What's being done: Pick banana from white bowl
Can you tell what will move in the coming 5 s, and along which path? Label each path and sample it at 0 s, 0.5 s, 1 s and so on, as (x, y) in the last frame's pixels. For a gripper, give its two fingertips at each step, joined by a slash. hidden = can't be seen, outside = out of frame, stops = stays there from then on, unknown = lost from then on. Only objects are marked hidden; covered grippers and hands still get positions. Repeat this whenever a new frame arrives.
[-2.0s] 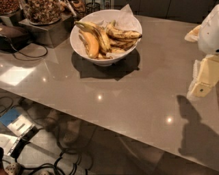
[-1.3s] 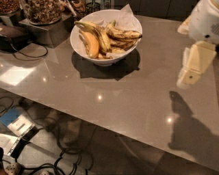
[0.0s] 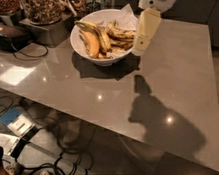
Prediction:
robot gripper with yellow fingers: (137, 54)/(142, 5) (124, 45)/(133, 0) (121, 42)/(133, 0) (118, 39)/(134, 2) (116, 37)/(136, 7) (114, 35)/(137, 12) (113, 35)/(135, 14) (111, 36)/(131, 16) (111, 36)/(128, 19) (112, 37)/(128, 21) (114, 37)/(129, 24)

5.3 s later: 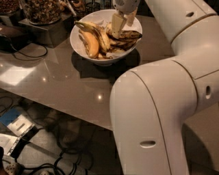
brown-spotted banana: (122, 33) (122, 33) (122, 33) (122, 33) (122, 33) (122, 33) (123, 28) (125, 24) (127, 23) (131, 25) (139, 33)
robot gripper with yellow fingers: (116, 38)/(129, 25) (115, 40)/(126, 29) (113, 43)/(123, 32) (114, 44)/(122, 33) (116, 42)/(122, 34) (116, 42)/(122, 33) (117, 37)/(123, 28) (120, 34)/(126, 25) (123, 33)/(128, 23) (126, 35)/(132, 25) (134, 43)/(139, 33)

